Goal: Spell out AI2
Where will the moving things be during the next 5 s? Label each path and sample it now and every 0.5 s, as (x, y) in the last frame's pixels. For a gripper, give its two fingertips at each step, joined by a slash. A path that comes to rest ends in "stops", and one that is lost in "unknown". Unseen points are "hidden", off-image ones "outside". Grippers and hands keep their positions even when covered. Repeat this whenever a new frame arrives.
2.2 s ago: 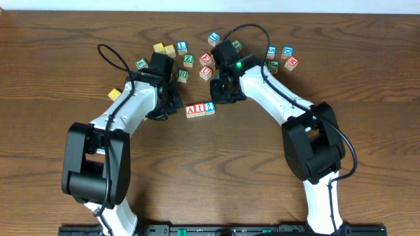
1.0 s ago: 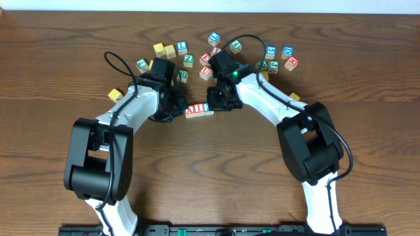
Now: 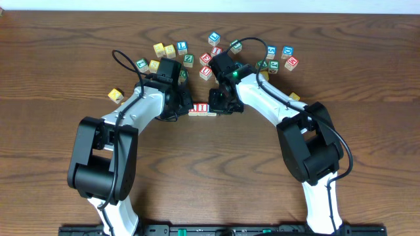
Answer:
robot's left gripper: (186, 108)/(187, 108) (187, 103)/(188, 103) (187, 102)/(188, 102) (187, 104)/(188, 103) (181, 105)/(182, 104) (124, 74)/(131, 71) (68, 71)/(106, 56) stops
robot's right gripper: (218, 111)/(218, 111) (218, 107)/(218, 107) (218, 105)/(219, 105) (219, 105)/(220, 106) (223, 104)/(223, 104) (243, 74)/(249, 75) (281, 58)/(317, 61) (282, 59)/(319, 62) (282, 62)/(320, 62) (288, 102)/(324, 96) (289, 130)/(323, 122)

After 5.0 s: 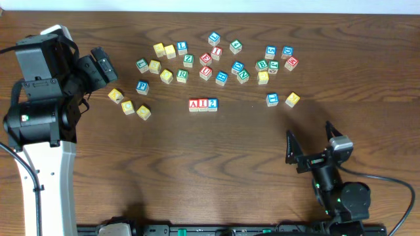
robot's left gripper: (69, 71)/(106, 56) (69, 71)/(106, 56) (69, 71)/(106, 56) (69, 71)/(106, 56) (69, 81)/(106, 67) (84, 121)/(120, 112) (91, 138)/(127, 132) stops
robot's right gripper: (289, 130)/(323, 122) (285, 139)/(318, 131) stops

